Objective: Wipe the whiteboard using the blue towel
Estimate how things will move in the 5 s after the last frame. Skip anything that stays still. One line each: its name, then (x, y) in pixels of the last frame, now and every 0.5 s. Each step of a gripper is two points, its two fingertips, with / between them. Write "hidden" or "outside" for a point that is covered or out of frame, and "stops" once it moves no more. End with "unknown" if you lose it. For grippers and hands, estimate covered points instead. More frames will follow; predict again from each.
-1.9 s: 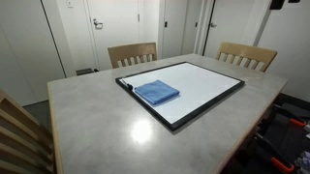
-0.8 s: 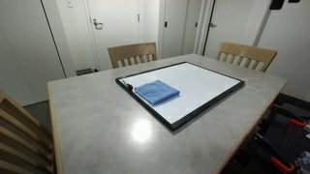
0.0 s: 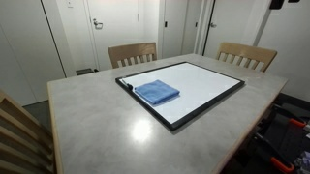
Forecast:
gripper: (291, 1)/(276, 8) (285, 0)/(272, 6) (257, 6)/(247, 10) (230, 21)/(222, 24) (208, 28)/(200, 29) (206, 29)/(198, 29) (201, 39)/(194, 38) (189, 54)/(182, 53) (182, 73)/(174, 73) (175, 77)/(166, 77) (173, 85)/(164, 84)

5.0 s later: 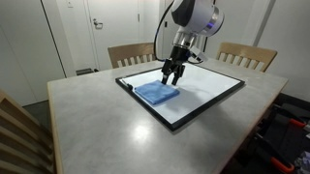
blue towel: (157, 92) (156, 92) (155, 92) (154, 93) (151, 93) (154, 87) (157, 80) (160, 75) (156, 76) (151, 77) (150, 78)
gripper: (173, 85)/(164, 84) (173, 85)/(164, 85) (169, 87)/(159, 85) (167, 88)/(158, 85) (164, 88)/(160, 87) (163, 86)/(163, 86) (169, 73)/(169, 73) (166, 64)/(166, 64) (158, 72)/(157, 72) (155, 69)/(155, 69) (156, 70)/(156, 69)

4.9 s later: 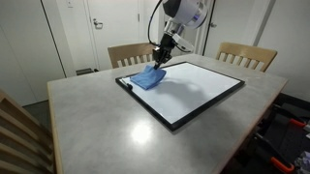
blue towel: (148, 78) (153, 77) (158, 76) (165, 75) (172, 72) (178, 71) (184, 70) (189, 68) (195, 66) (200, 65) (203, 64)
gripper: (156, 69)/(156, 69) (160, 69)/(160, 69) (167, 69)/(166, 69) (172, 67)/(172, 67) (179, 66)/(179, 65) (185, 63)/(185, 63) (190, 62)/(190, 62) (196, 61)/(195, 61) (200, 58)/(200, 58) (205, 57)/(205, 57) (209, 57)/(209, 56)

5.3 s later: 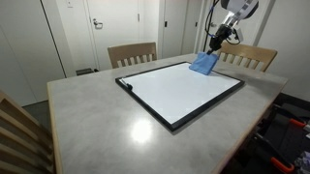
blue towel: (204, 63) (209, 55) (215, 47) (216, 55) (217, 63) (213, 70) (205, 75) (200, 76) (196, 77) (192, 78) (189, 79)
gripper: (209, 55)/(209, 55) (214, 48)/(214, 48) (218, 37)/(218, 37) (224, 46)/(223, 46) (221, 51)/(221, 51) (208, 66)/(207, 66) (199, 74)/(199, 74) (195, 75)/(195, 75) (191, 76)/(191, 76) (188, 75)/(188, 75) (183, 77)/(183, 77)

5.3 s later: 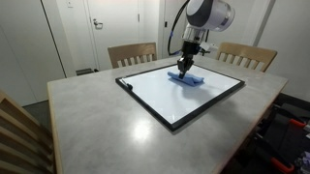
blue towel: (186, 79) (182, 81) (176, 84) (169, 86) (164, 88) (159, 91) (154, 92) (149, 93) (144, 96) (137, 97) (128, 95)
gripper: (181, 78)/(181, 78) (175, 81)/(175, 81) (169, 85)/(168, 85) (161, 87)/(161, 88) (155, 91)/(155, 91) (150, 93)/(149, 93) (144, 92)/(144, 92) (139, 95)/(138, 95) (131, 97)/(130, 97) (123, 94)/(122, 94) (120, 83)/(119, 83)

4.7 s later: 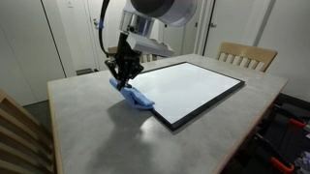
blue towel: (133, 96) (124, 94) (134, 102) (147, 110) (159, 119) (172, 118) (169, 113) (163, 110) (169, 108) (177, 107) (182, 104)
gripper: (120, 89)/(119, 89) (121, 77)/(121, 77) (127, 71)/(126, 71) (141, 88)/(140, 88) (171, 104)/(171, 104) (186, 110)/(185, 110) (182, 106)/(182, 106) (176, 98)/(176, 98) (181, 101)/(180, 101) (190, 101)/(190, 101) (193, 98)/(193, 98)

